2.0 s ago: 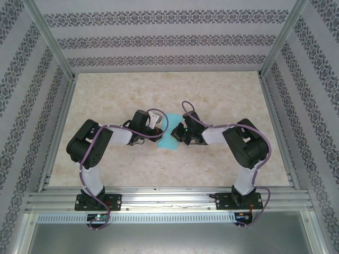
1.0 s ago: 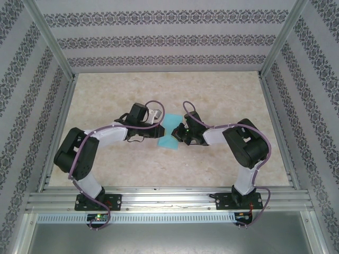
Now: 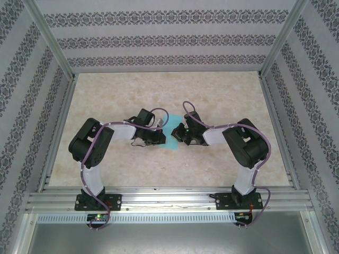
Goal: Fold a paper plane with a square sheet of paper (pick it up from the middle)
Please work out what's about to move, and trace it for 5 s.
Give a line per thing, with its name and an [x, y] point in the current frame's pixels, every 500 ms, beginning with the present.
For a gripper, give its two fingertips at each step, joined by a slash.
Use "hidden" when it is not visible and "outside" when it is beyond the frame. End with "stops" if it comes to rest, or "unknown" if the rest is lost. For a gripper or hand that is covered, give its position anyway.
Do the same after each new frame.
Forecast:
robot's left gripper: [165, 143]/[166, 143] [165, 143]/[166, 143] [164, 145]/[165, 145] [161, 145]/[162, 145] [160, 146]/[162, 145] [165, 138]/[166, 137] [161, 143]/[163, 143] [158, 147]/[160, 147] [161, 138]/[162, 138] [166, 136]/[167, 135] [162, 141]/[163, 141]

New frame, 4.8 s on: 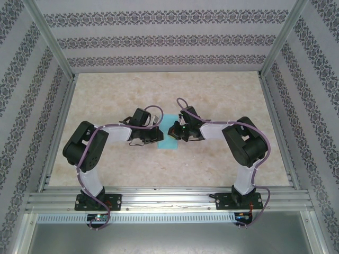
robot's left gripper: [162, 140]/[164, 139] [162, 141]/[163, 141] [161, 141]/[162, 141] [162, 141]/[162, 141] [162, 141]/[162, 141] [163, 138]/[163, 138] [170, 139]/[171, 139] [167, 143]/[168, 143] [166, 144]/[167, 144] [166, 145]/[167, 145] [161, 145]/[162, 145]
robot's right gripper: [168, 135]/[168, 135] [164, 138]/[164, 138] [167, 137]/[167, 138] [177, 130]/[177, 130] [171, 132]/[171, 132] [174, 134]/[174, 134] [174, 134]/[174, 134] [174, 135]/[174, 135] [173, 135]/[173, 135] [169, 137]/[169, 137] [170, 137]/[170, 137]

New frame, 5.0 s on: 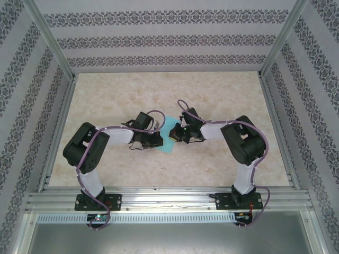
robot's left gripper: [161, 145]/[162, 145] [163, 143]/[164, 143] [162, 143]/[163, 143] [155, 143]/[156, 142] [149, 143]/[150, 143] [156, 137]/[157, 137] [152, 141]/[153, 141] [151, 135]/[152, 135] [168, 127]/[170, 127] [163, 136]/[165, 136] [163, 139]/[165, 139]
robot's right gripper: [170, 137]/[170, 137] [170, 137]/[170, 137] [170, 137]/[170, 137] [170, 137]/[170, 137] [170, 137]/[170, 137] [170, 137]/[170, 137] [170, 137]/[170, 137] [177, 139]/[177, 139] [188, 130]/[190, 132] [181, 137]/[183, 139] [178, 142]/[180, 144]

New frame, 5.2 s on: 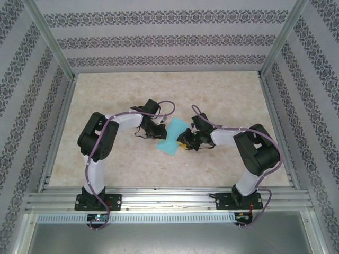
light blue folded paper: [173, 136] [173, 136] [173, 137] [173, 137] [173, 135] [180, 130] [200, 125] [197, 130] [173, 134] stops
robot's left gripper: [164, 140]/[165, 140] [164, 141]/[166, 141] [164, 142]/[166, 141] [164, 142]/[166, 142] [163, 141]/[166, 140] [158, 126]/[163, 125] [135, 119]/[152, 118] [112, 123]/[130, 120] [107, 125]/[125, 121] [132, 124]/[145, 122] [154, 134]/[160, 131]
robot's right gripper: [177, 143]/[180, 145] [177, 141]/[179, 144] [178, 138]/[180, 141] [178, 133]/[179, 135] [178, 135]/[178, 135] [182, 124]/[182, 124] [206, 118]/[206, 118] [198, 123]/[198, 123] [162, 131]/[167, 129] [175, 125]/[180, 127] [181, 134]/[181, 134]

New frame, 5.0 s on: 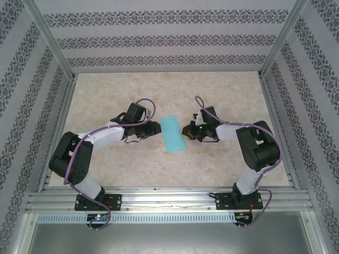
robot's left gripper: [154, 134]/[160, 131] [158, 136]/[164, 133] [160, 138]/[165, 135] [159, 139]/[165, 135] [160, 139]/[165, 135] [160, 138]/[165, 135] [163, 137]/[167, 133] [166, 135]/[170, 131] [165, 138]/[167, 136] stops
robot's right gripper: [181, 134]/[181, 134] [180, 138]/[180, 138] [179, 138]/[179, 138] [178, 139]/[178, 139] [178, 139]/[178, 139] [178, 139]/[178, 139] [178, 139]/[178, 139] [178, 139]/[178, 139] [178, 139]/[178, 139] [177, 137]/[179, 139] [168, 154]/[172, 149]

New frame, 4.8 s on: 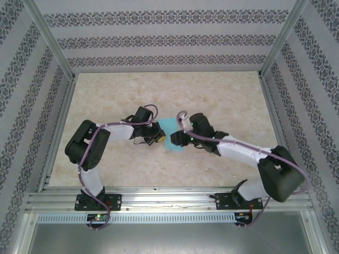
robot's left gripper: [165, 138]/[165, 138] [165, 138]/[165, 138] [165, 138]/[165, 138] [165, 138]/[165, 137] [164, 138]/[165, 137] [151, 134]/[157, 129] [160, 114]/[165, 112] [164, 124]/[168, 122] [162, 127]/[166, 125] stops
robot's right gripper: [171, 138]/[175, 136] [166, 155]/[169, 150] [165, 152]/[167, 147] [167, 147]/[168, 146] [167, 146]/[167, 146] [166, 148]/[166, 148] [165, 144]/[165, 144] [165, 144]/[165, 144] [165, 144]/[165, 144] [171, 140]/[171, 140] [173, 137]/[173, 137]

